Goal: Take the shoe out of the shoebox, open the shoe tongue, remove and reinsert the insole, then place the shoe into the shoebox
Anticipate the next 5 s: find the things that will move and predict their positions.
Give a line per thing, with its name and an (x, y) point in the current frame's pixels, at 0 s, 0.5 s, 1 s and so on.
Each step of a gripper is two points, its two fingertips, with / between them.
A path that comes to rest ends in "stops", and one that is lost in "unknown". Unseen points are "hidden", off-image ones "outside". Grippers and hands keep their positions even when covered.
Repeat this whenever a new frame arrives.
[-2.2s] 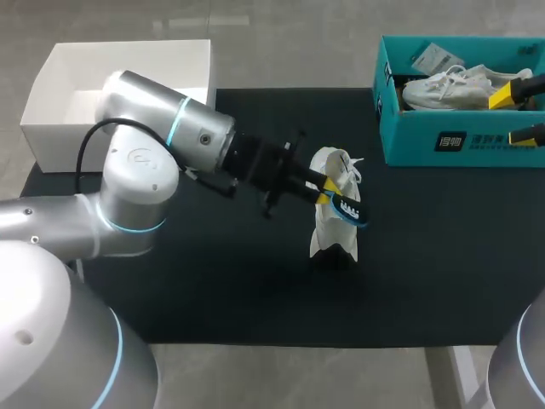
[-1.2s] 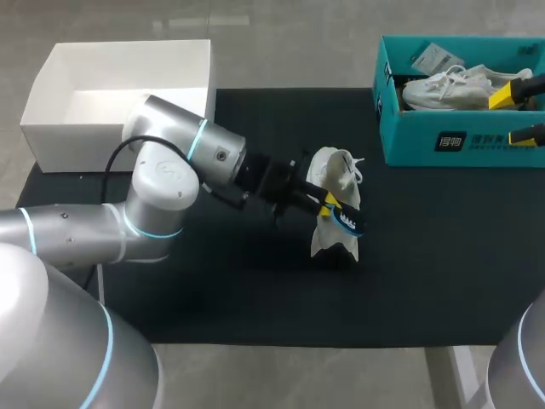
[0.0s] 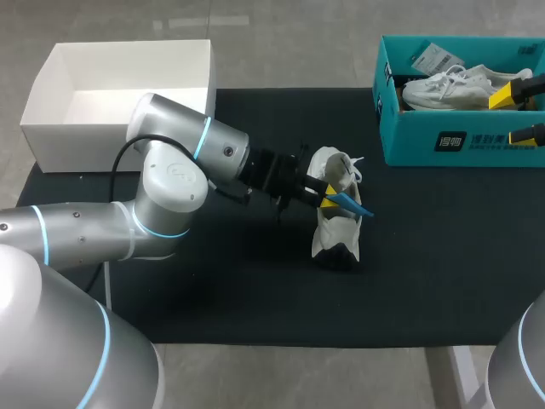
left gripper: (342, 201)/(339, 206) (341, 201)/(338, 207) (339, 202)/(336, 208) (337, 200)/(333, 208) (343, 192)/(334, 214) (339, 202)/(334, 211) (332, 200)/(329, 205) (334, 194)/(329, 205) (338, 189)/(330, 206) (335, 192)/(330, 203) (333, 195)/(330, 200)

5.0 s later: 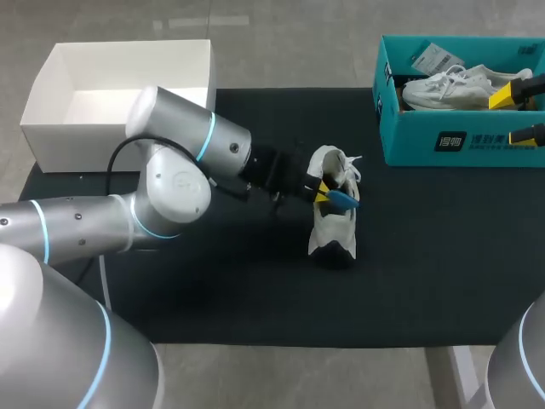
left gripper: (333, 195)/(330, 200) (342, 189)/(334, 211) (340, 195)/(332, 211) (334, 199)/(330, 204) (337, 205)/(334, 210) (336, 208)/(332, 213) (340, 199)/(330, 215) (338, 202)/(330, 215) (334, 209)/(331, 214) (336, 205)/(333, 210) (340, 204)/(337, 209)

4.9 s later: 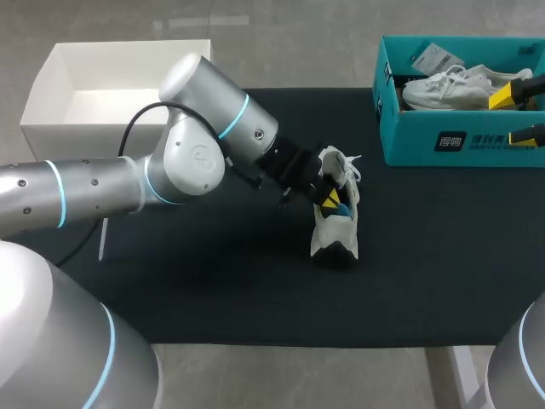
left gripper: (340, 203)/(336, 208) (341, 208)/(337, 211) (343, 195)/(326, 220) (338, 204)/(332, 211) (338, 208)/(334, 212) (340, 212)/(336, 215) (343, 203)/(338, 205) (343, 200)/(339, 202) (341, 208)/(337, 208) (339, 215)/(335, 215) (338, 220)/(334, 220)

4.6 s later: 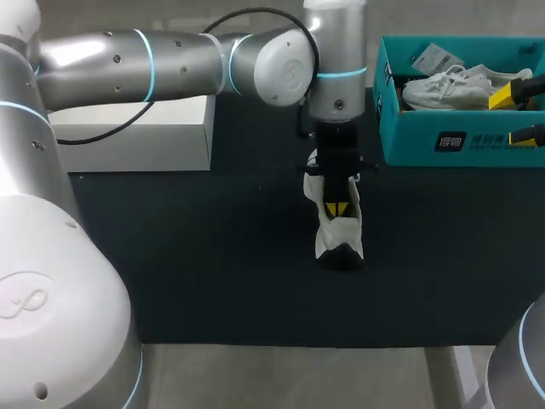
left gripper: (339, 216)/(335, 216) (338, 220)/(334, 220) (338, 224)/(333, 224) (339, 231)/(334, 231) (343, 236)/(338, 237) (344, 234)/(338, 235) (342, 232)/(337, 232) (344, 231)/(339, 232) (345, 229)/(339, 230) stops

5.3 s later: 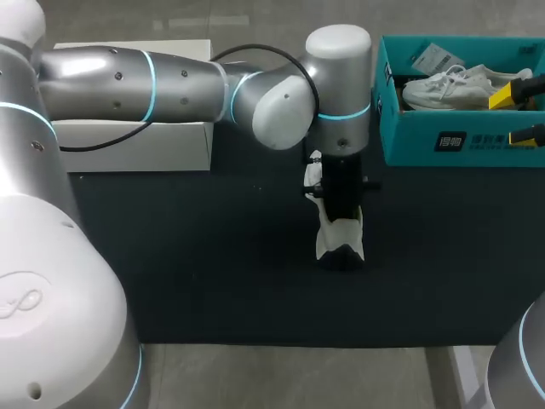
left gripper: (346, 233)/(341, 233) (345, 224)/(341, 225) (342, 223)/(337, 224) (342, 215)/(338, 216) (346, 206)/(338, 206) (352, 203)/(324, 207) (359, 203)/(318, 211) (358, 188)/(313, 202) (353, 158)/(320, 173) (346, 152)/(334, 157) (344, 166)/(340, 167)

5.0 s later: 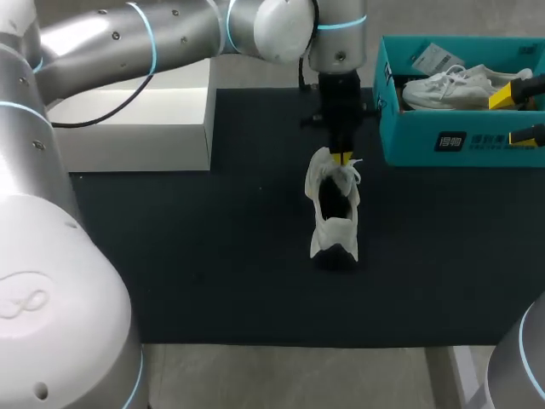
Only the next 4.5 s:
left gripper: (344, 166)/(340, 167) (339, 182)/(335, 182) (341, 180)/(337, 181) (338, 178)/(335, 180) (336, 177)/(333, 179) (333, 178)/(329, 181) (331, 169)/(338, 184) (336, 176)/(338, 207) (337, 204)/(337, 233) (334, 222)/(335, 248)

